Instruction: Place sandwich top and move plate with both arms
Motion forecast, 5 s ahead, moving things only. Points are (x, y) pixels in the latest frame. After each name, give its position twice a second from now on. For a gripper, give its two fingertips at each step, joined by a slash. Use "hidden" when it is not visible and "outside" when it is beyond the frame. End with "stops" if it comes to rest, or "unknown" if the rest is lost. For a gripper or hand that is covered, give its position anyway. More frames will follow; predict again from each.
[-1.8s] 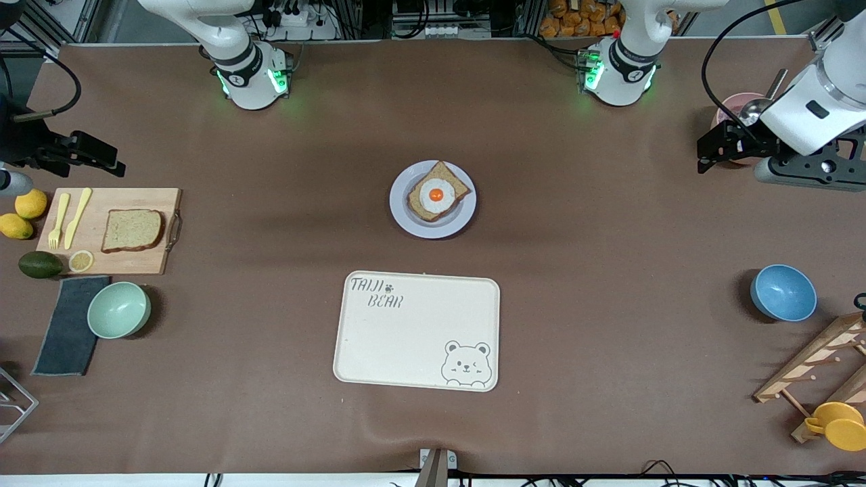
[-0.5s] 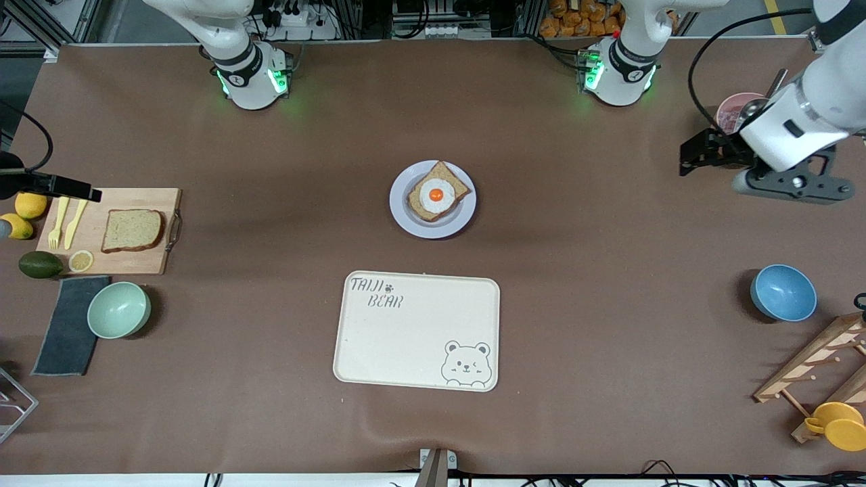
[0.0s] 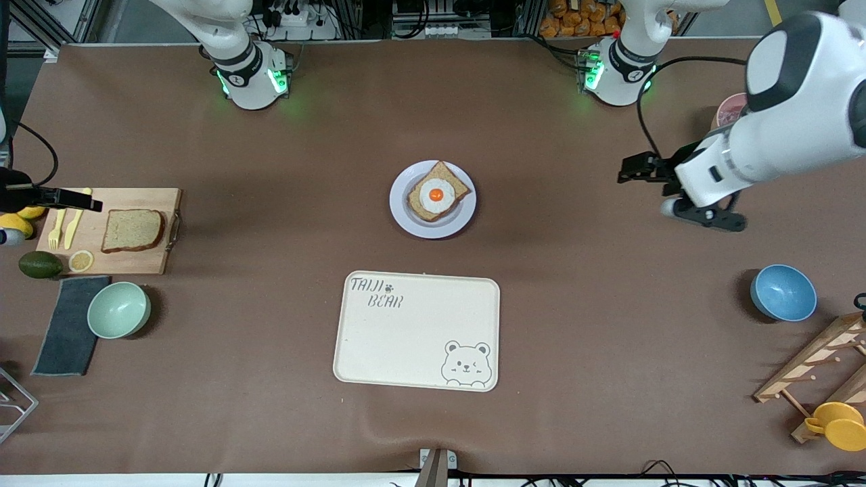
plain bread slice: (133, 230) (133, 230) (133, 230) (133, 230) (133, 230) (132, 230) (135, 232) (163, 237) (222, 235) (288, 231) (357, 218)
robot's left gripper: (619, 179)/(660, 191) (557, 198)/(585, 216) (500, 215)/(523, 232) (476, 209)/(497, 225) (459, 203)/(480, 217) (456, 204)/(477, 217) (469, 210)/(490, 224) (490, 216)/(513, 231) stops
robot's right gripper: (63, 205)/(100, 207) (64, 214)/(96, 212) (77, 220)/(100, 216) (90, 231)/(110, 227) (103, 234)/(115, 231) (109, 234)/(112, 233) (110, 235)/(111, 235) (133, 240)/(135, 240) (182, 238)/(184, 237) (259, 232)/(262, 232) (332, 221)/(334, 221)

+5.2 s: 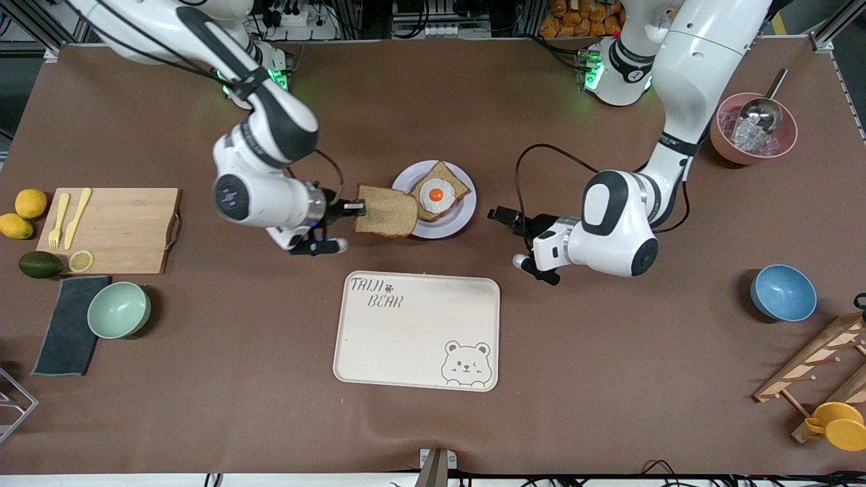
plain bread slice: (386, 212) (421, 185) (432, 179) (426, 190) (424, 196) (424, 196) (424, 197) (425, 198) (426, 199) (426, 204) (422, 219)
round pale lavender plate: (433, 200) (433, 200) (433, 200) (433, 200) (433, 200) (433, 200) (433, 200) (434, 201) (435, 201) (436, 206) (433, 219)
bread slice with fried egg: (438, 193) (438, 193) (438, 193) (438, 193) (438, 193) (438, 193) (439, 194) (439, 194) (439, 194) (440, 198) (436, 211)
robot's left gripper: (489, 214)/(512, 229) (488, 214)/(512, 228) (488, 213)/(512, 227) (485, 211)/(509, 225) (477, 210)/(500, 223) (461, 204)/(483, 217) (454, 202)/(475, 214) (456, 202)/(475, 213) (459, 205)/(463, 207) (462, 208)/(464, 209) (459, 216)/(461, 217)
robot's right gripper: (359, 211)/(361, 211) (399, 183)/(402, 182) (406, 178)/(410, 178) (393, 194)/(409, 196) (373, 190)/(406, 197) (302, 194)/(337, 207) (215, 202)/(254, 215) (129, 180)/(173, 190) (84, 146)/(135, 157) (72, 157)/(127, 162) (72, 157)/(127, 162)

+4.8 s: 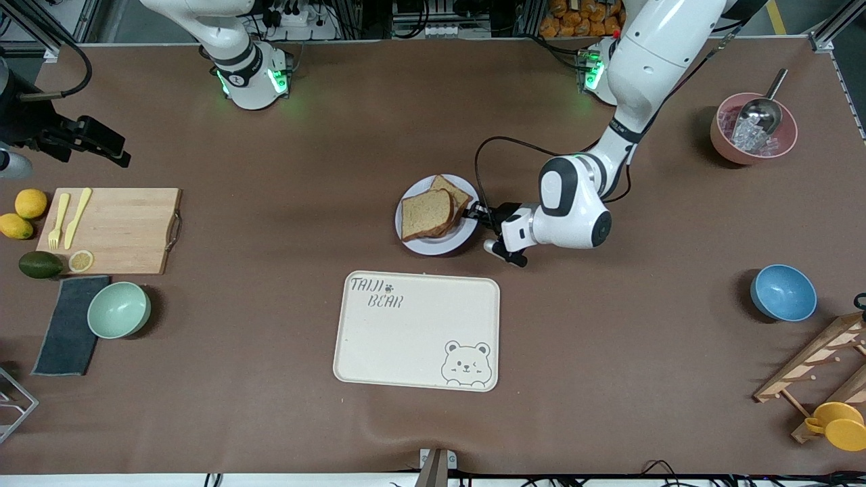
plain bread slice: (426, 214) (414, 231) (411, 261) (404, 289) (397, 317) (391, 338) stops
round pale lavender plate: (437, 215) (426, 228) (423, 257) (415, 284) (407, 311) (400, 331) stops
bread slice with fried egg: (441, 207) (429, 220) (425, 246) (415, 273) (405, 300) (398, 321) stops
robot's left gripper: (462, 214)/(464, 215) (452, 222)/(454, 223) (451, 246)/(453, 247) (443, 284)/(445, 284) (433, 301)/(435, 301) (431, 313)/(442, 311) (450, 323)/(474, 323) (504, 318)/(533, 323) (563, 301)/(595, 311) (657, 244)/(696, 258) (697, 215)/(747, 222)

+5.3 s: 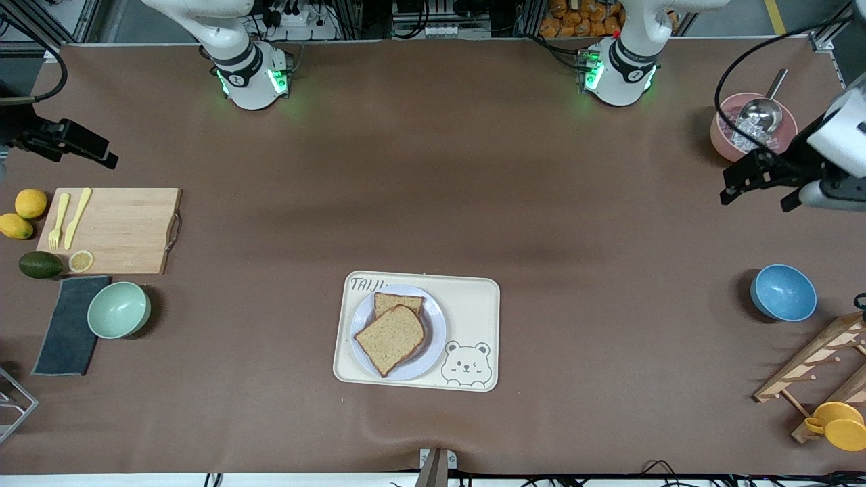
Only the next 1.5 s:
robot's left gripper: (723, 201)/(778, 207) (715, 174)/(772, 182) (699, 167)/(756, 171) (700, 166)/(756, 171)
robot's right gripper: (63, 157)/(114, 163) (65, 158)/(116, 164) (75, 159)/(126, 164) (82, 160)/(133, 164)

